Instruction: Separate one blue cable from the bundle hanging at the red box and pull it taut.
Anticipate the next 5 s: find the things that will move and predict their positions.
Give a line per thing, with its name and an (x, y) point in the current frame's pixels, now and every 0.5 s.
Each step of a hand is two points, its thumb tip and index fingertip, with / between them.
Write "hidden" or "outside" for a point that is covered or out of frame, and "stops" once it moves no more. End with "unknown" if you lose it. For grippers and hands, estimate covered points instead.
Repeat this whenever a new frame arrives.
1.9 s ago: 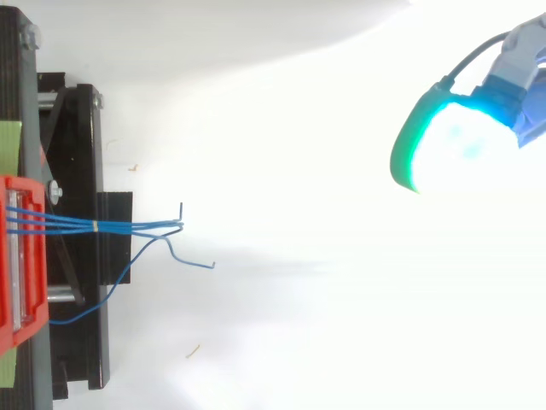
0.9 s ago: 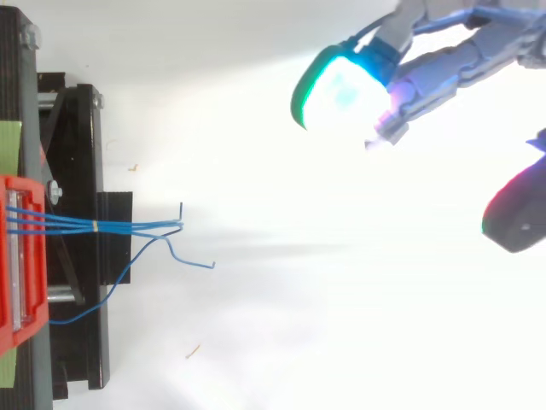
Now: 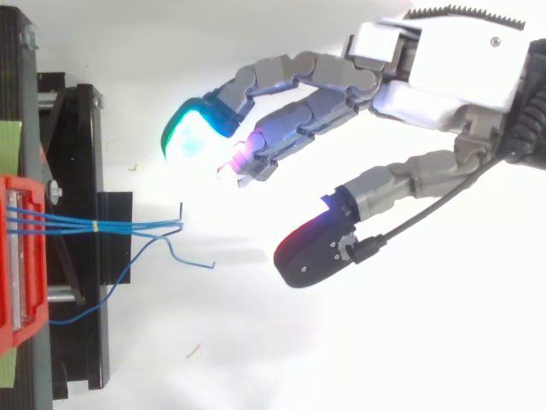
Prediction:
blue cable: (107, 225) (106, 229) (104, 240) (105, 246) (112, 240) (118, 239) (132, 260) (140, 278) (139, 284) (138, 290) (139, 294)
blue cable: (132, 239) (130, 244) (121, 257) (120, 262) (124, 252) (129, 250) (136, 266) (139, 281) (135, 287) (131, 294) (134, 298)
blue cable: (101, 229) (100, 232) (97, 241) (97, 246) (98, 241) (100, 241) (100, 255) (100, 270) (99, 280) (99, 290) (99, 294)
five-fingered robot hand: (272, 264)/(174, 165) (195, 301)/(119, 225) (149, 310)/(87, 262) (137, 305)/(82, 275) (139, 276)/(91, 258) (150, 277)/(113, 261) (144, 295)/(115, 281) (142, 311)/(118, 299) (152, 316)/(128, 306) (161, 321)/(138, 313) (165, 331)/(142, 319)

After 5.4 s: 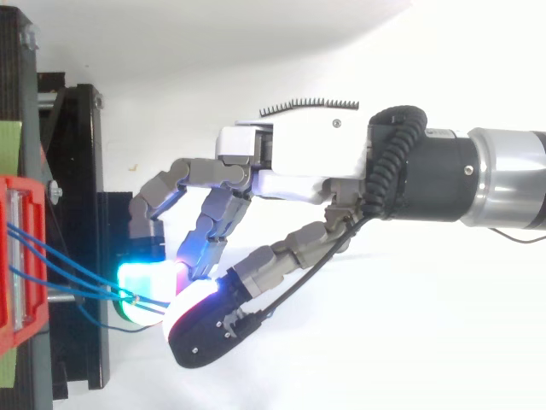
blue cable: (99, 296) (99, 293) (98, 289) (97, 293) (96, 296) (96, 296) (95, 300) (94, 303) (91, 316) (90, 321) (90, 322)
five-fingered robot hand: (167, 338)/(145, 323) (168, 343)/(153, 325) (160, 339)/(154, 325) (177, 356)/(159, 329) (174, 354)/(159, 329) (166, 350)/(155, 331) (167, 349)/(158, 331) (162, 342)/(159, 331) (170, 352)/(159, 331) (168, 347)/(161, 331) (165, 341)/(163, 331)

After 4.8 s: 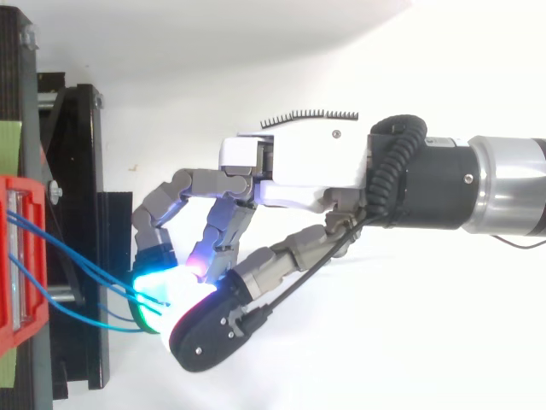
blue cable: (148, 297) (149, 294) (150, 290) (151, 286) (154, 281) (155, 271) (155, 271) (154, 281) (154, 294) stops
blue cable: (140, 302) (139, 303) (139, 304) (138, 305) (140, 303) (140, 294) (140, 293) (140, 296) (138, 295) (132, 293) (128, 292)
five-fingered robot hand: (165, 342)/(163, 331) (163, 340)/(162, 331) (161, 338)/(162, 331) (159, 337)/(161, 331) (186, 353)/(173, 324) (166, 320)/(167, 312) (153, 288)/(166, 308) (156, 299)/(170, 311) (162, 311)/(168, 316) (165, 319)/(165, 321) (166, 326)/(162, 324)

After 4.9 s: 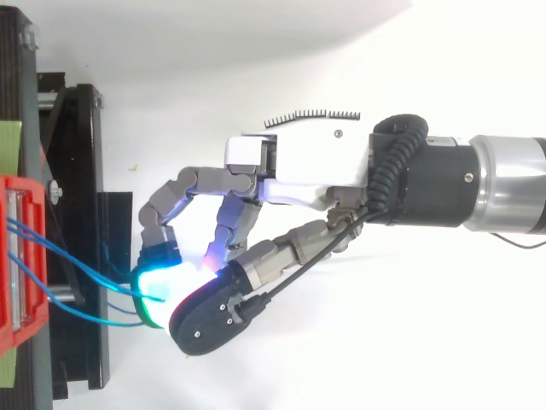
blue cable: (154, 298) (154, 293) (154, 295) (154, 291) (154, 288) (154, 291) (152, 302) (151, 313) (147, 331) (147, 321) (164, 278)
blue cable: (128, 292) (128, 290) (124, 288) (121, 287) (118, 288) (111, 292) (110, 296) (109, 296) (109, 294) stops
five-fingered robot hand: (167, 326)/(162, 325) (162, 324)/(161, 322) (159, 330)/(158, 325) (165, 328)/(155, 320) (157, 320)/(151, 318) (148, 307)/(142, 318) (151, 320)/(143, 325) (158, 331)/(148, 334) (172, 348)/(166, 350) (184, 359)/(178, 353) (193, 367)/(185, 358)

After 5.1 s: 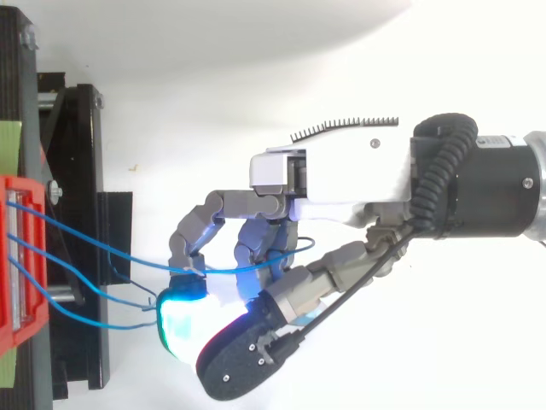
blue cable: (169, 268) (171, 251) (171, 247) (173, 227) (174, 218) (174, 224) (175, 224) (176, 220) (176, 228) (176, 233) (176, 234)
five-fingered robot hand: (195, 369)/(186, 359) (191, 303)/(185, 309) (188, 273)/(181, 283) (187, 242)/(183, 260) (186, 229)/(186, 251) (187, 240)/(187, 257) (192, 240)/(191, 254) (200, 234)/(197, 245) (200, 243)/(197, 252) (199, 247)/(197, 256) (199, 248)/(196, 256)

